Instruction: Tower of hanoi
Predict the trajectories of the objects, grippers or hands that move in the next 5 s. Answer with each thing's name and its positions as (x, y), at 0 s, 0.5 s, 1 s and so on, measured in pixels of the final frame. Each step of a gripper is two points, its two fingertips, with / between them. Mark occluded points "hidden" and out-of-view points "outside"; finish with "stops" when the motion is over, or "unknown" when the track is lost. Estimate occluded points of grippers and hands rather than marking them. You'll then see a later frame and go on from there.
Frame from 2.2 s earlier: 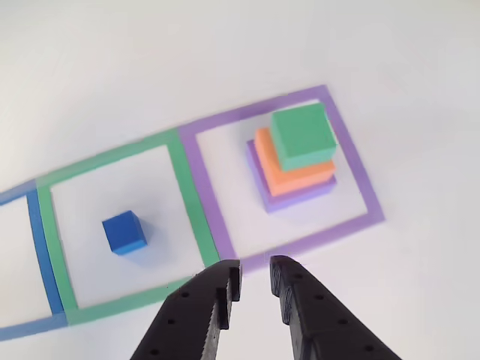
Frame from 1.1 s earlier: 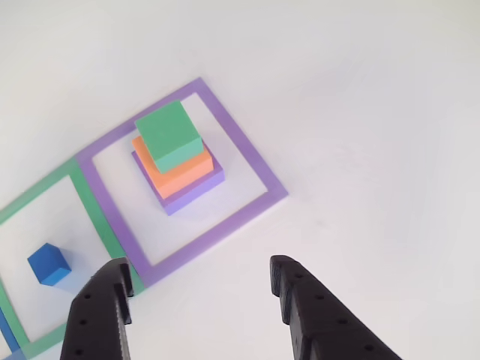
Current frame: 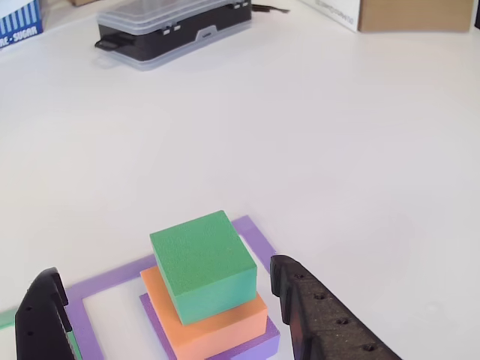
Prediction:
green cube: (204, 267) (187, 295) (182, 289) (201, 304) (217, 307) (220, 300) (221, 295) stops
orange cube: (204, 304) (190, 332) (186, 328) (203, 343) (219, 347) (224, 339) (231, 337) (269, 355) (333, 323) (397, 290) (448, 263)
black two-finger gripper: (51, 268)/(277, 257) (43, 270)/(277, 257) (41, 271)/(277, 257) (48, 270)/(277, 257) (89, 263)/(277, 257) (149, 258)/(277, 257) (160, 257)/(277, 257) stops

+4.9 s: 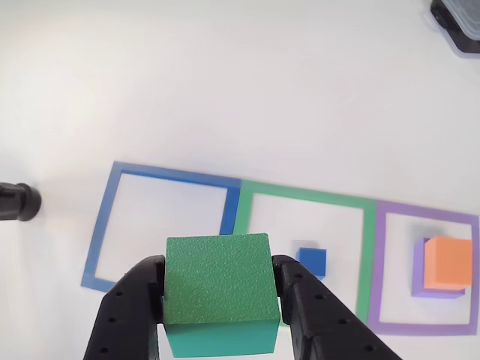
green cube: (221, 295) (221, 295) (221, 295) (219, 288) (210, 277) (180, 264) (125, 190) (89, 136) (7, 209) (0, 251) hidden
small blue cube: (311, 264) (424, 333) hidden hidden hidden hidden (287, 218) (227, 136) (185, 199) (184, 250) (178, 249)
orange cube: (448, 263) hidden hidden hidden hidden hidden (445, 210) (372, 111) (393, 142) (437, 177) (468, 168)
black two-finger gripper: (160, 257)/(277, 257) (160, 257)/(277, 257) (160, 257)/(277, 257) (131, 259)/(277, 257) (108, 262)/(277, 257) (186, 261)/(277, 257) (235, 261)/(277, 257) (235, 261)/(277, 257) (91, 263)/(277, 257) (72, 265)/(277, 257) (73, 265)/(277, 257)

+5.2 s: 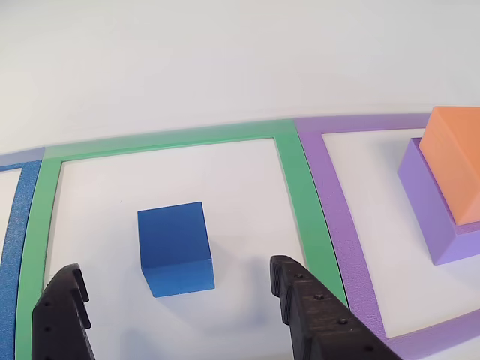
green cube: hidden hidden hidden (0, 285) (77, 186) (143, 128) (182, 171) (203, 283) (228, 319) (239, 316) (236, 307)
small blue cube: (175, 249) (185, 265) (235, 274) stops
orange cube: (478, 164) (478, 168) hidden hidden (441, 185) (443, 163) hidden hidden hidden hidden hidden
black two-finger gripper: (73, 265)/(277, 257) (86, 263)/(277, 257) (188, 257)/(280, 257) stops

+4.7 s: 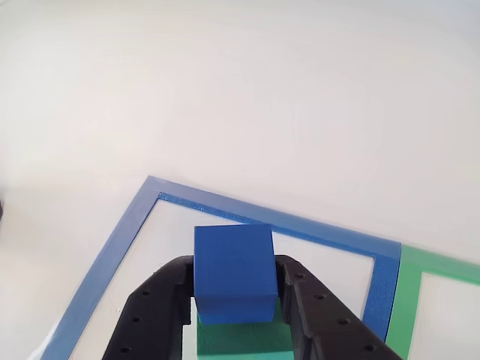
green cube: (244, 315) (231, 302) (220, 324) (161, 280) (113, 245) hidden hidden hidden hidden hidden hidden
small blue cube: (235, 274) (235, 274) (227, 294) (161, 262) (107, 236) hidden hidden hidden hidden hidden hidden
orange cube: hidden hidden hidden hidden (418, 248) (306, 205) (194, 161) (122, 218) (121, 245) (119, 268) (130, 286)
black two-finger gripper: (188, 257)/(280, 257) (188, 257)/(280, 257) (91, 263)/(277, 257) (171, 262)/(277, 257) (222, 261)/(277, 257) (159, 261)/(277, 257) (95, 262)/(277, 257) (0, 285)/(277, 257) stops

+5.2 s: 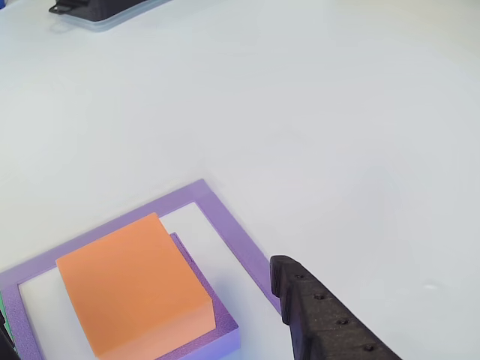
green cube: hidden hidden hidden hidden hidden hidden hidden (26, 303) (48, 254) (30, 237) (0, 235)
small blue cube: hidden hidden hidden hidden hidden hidden hidden (16, 299) (39, 247) (26, 228) hidden
orange cube: (136, 292) (168, 307) (184, 305) (188, 291) (195, 281) (201, 276) (206, 271) stops
black two-finger gripper: (0, 287)/(277, 257) (0, 287)/(277, 257) (1, 286)/(277, 257) (2, 283)/(277, 257) (67, 267)/(277, 257) (102, 261)/(278, 257) (126, 259)/(281, 257) stops

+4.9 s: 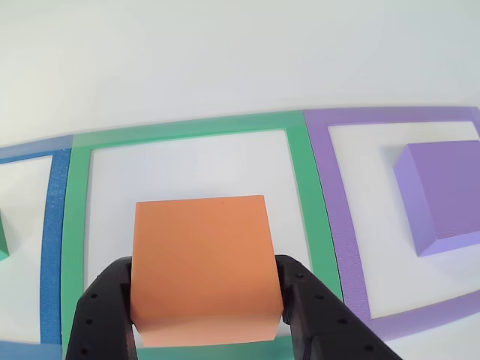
green cube: (0, 235) hidden hidden hidden hidden (33, 331) (126, 172) (165, 115) (163, 172) (181, 236) (185, 275)
small blue cube: hidden hidden hidden hidden hidden (17, 318) (121, 162) (163, 103) (161, 157) (182, 213) (185, 247)
orange cube: (206, 271) (206, 271) (206, 271) (205, 272) (212, 331) (233, 340) (270, 184) (302, 139) (331, 207) (389, 285) (432, 332)
black two-finger gripper: (126, 259)/(281, 257) (126, 259)/(281, 257) (126, 259)/(281, 257) (125, 259)/(280, 257) (66, 265)/(277, 257) (211, 259)/(277, 257) (235, 261)/(277, 257) (235, 261)/(277, 257) (125, 261)/(277, 257) (69, 265)/(277, 257) (58, 267)/(277, 257)

